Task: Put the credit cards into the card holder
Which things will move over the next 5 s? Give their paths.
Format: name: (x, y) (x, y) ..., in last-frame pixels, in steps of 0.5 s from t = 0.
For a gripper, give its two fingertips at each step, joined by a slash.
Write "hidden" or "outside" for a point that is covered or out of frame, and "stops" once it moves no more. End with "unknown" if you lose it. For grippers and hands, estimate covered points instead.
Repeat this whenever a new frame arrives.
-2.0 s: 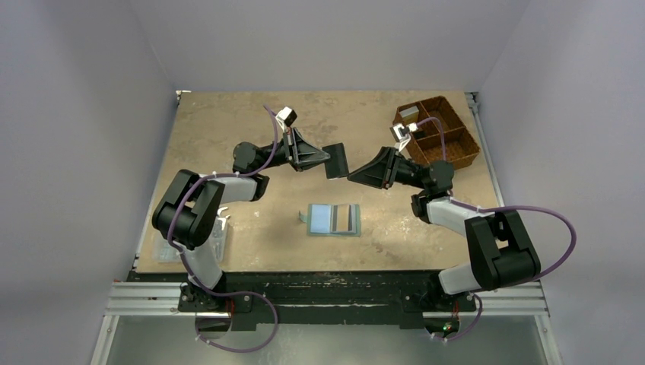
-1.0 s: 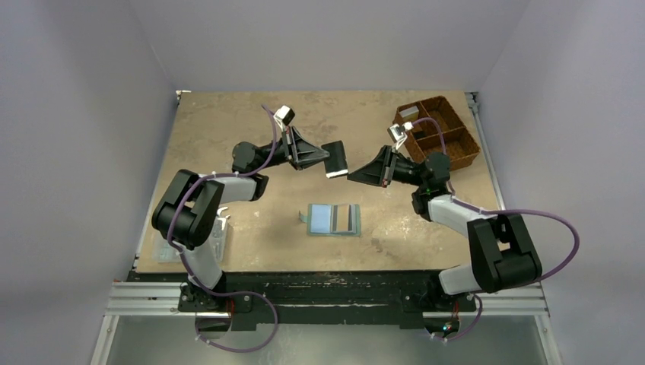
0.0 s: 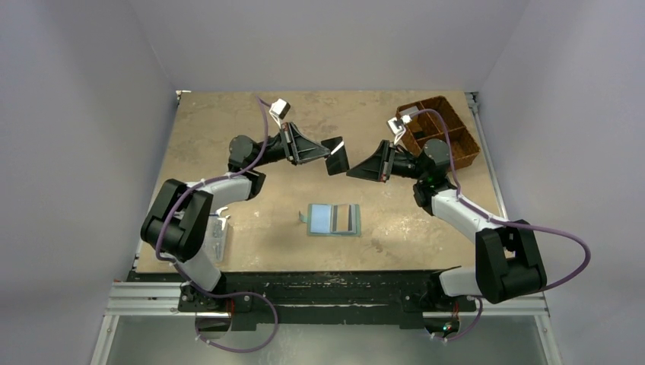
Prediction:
black credit card: (336, 155) (335, 157) (335, 158) (336, 159) (337, 159) (338, 161) (339, 165) (340, 166) (341, 165) (343, 162) (340, 173)
black credit card: (336, 155) (335, 157) (335, 158) (336, 159) (337, 159) (338, 161) (339, 165) (340, 166) (341, 165) (343, 162) (348, 158)
robot's left gripper: (331, 152)/(331, 152) (330, 153)/(330, 153) (331, 154)/(330, 154) (332, 155)/(331, 155) (332, 156)/(332, 155) (333, 157)/(333, 157) (334, 160)/(334, 159) (336, 161)/(336, 161) (336, 161)/(336, 161) (338, 160)/(338, 159) (342, 161)/(342, 157)

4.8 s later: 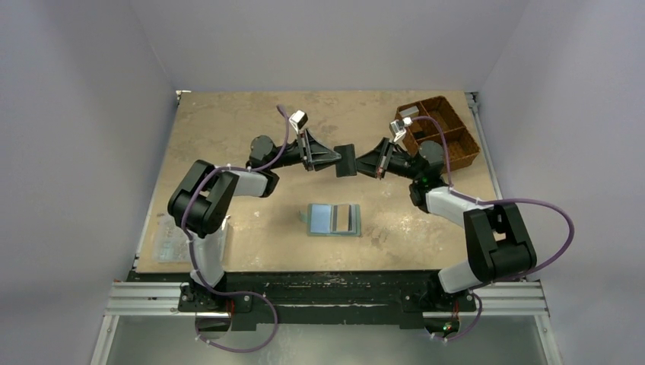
black credit card: (346, 160) (327, 199) (308, 237) stops
black credit card: (346, 160) (354, 154) (363, 148) (387, 130) (422, 109) (425, 117) (418, 128) stops
robot's left gripper: (342, 159)/(341, 156) (342, 160)/(342, 159) (324, 166)/(329, 161) (304, 182)/(317, 178) (295, 187)/(310, 185) (291, 192)/(307, 190) (290, 195)/(306, 193) (278, 201)/(286, 199) (293, 238)/(296, 237) stops
robot's right gripper: (347, 164)/(347, 164) (347, 161)/(347, 161) (363, 153)/(363, 153) (387, 134)/(387, 134) (428, 106)/(428, 106) (422, 123)/(424, 123) (420, 121)/(422, 121) (355, 131)/(371, 129) (317, 231)/(332, 229) (313, 235)/(327, 233) (314, 242)/(329, 241)

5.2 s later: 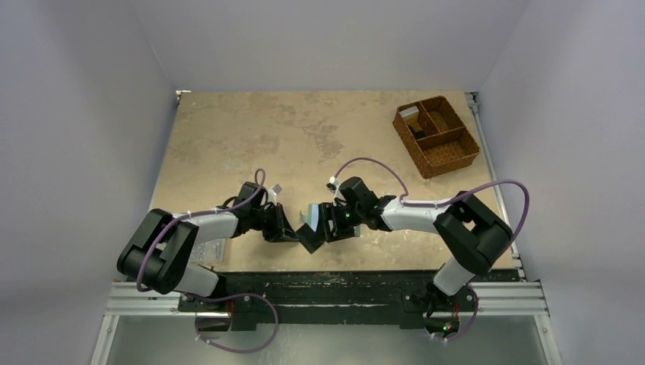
black credit card: (309, 238) (307, 237) (319, 219) (330, 202) (333, 201) (327, 198) (316, 194) (314, 208) (317, 221) (319, 221) (321, 223)
robot's left gripper: (297, 239)/(298, 238) (297, 239)/(298, 238) (297, 239)/(298, 239) (290, 206)/(304, 203) (311, 209)/(320, 205) (321, 202)/(323, 199) (318, 197)/(318, 197) (311, 218)/(312, 218) (313, 223)/(314, 223) stops
robot's right gripper: (313, 241)/(327, 240) (306, 242)/(317, 243) (309, 242)/(309, 242) (324, 215)/(324, 215) (338, 217)/(338, 217) (331, 206)/(331, 206) (338, 202)/(341, 203) (341, 214)/(341, 214) stops

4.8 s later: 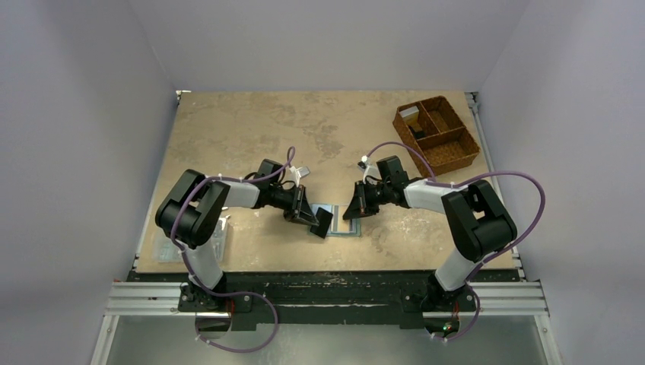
black credit card: (321, 223) (321, 223) (320, 228) (322, 226) (325, 219) (327, 217) (328, 217) (328, 215) stops
robot's left gripper: (318, 224)/(319, 223) (318, 224)/(319, 224) (316, 229)/(317, 229) (319, 226)/(319, 226) (323, 221)/(323, 221) (326, 218)/(326, 217) (326, 218)/(327, 218) (327, 215)/(327, 215) stops

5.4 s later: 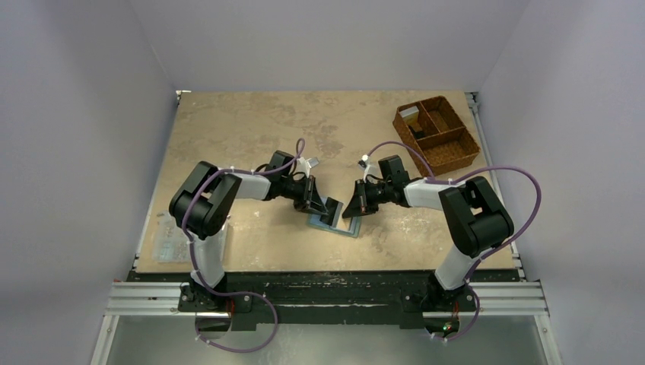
black credit card: (331, 212) (333, 213) (336, 215) (345, 218) (350, 219) stops
robot's left gripper: (328, 213)/(329, 213) (328, 217)/(333, 216) (327, 213)/(341, 213) (339, 220)/(353, 222) (331, 213)/(349, 214) (327, 192)/(346, 197) (325, 193)/(343, 200) stops
robot's right gripper: (343, 216)/(343, 216) (348, 216)/(348, 216) (353, 215)/(355, 215) (353, 213)/(355, 214) (365, 200)/(374, 202) (402, 104)/(419, 121) (409, 106)/(419, 122) (409, 113)/(417, 128) (407, 110)/(412, 120) (411, 111)/(412, 114) (415, 108)/(416, 110)

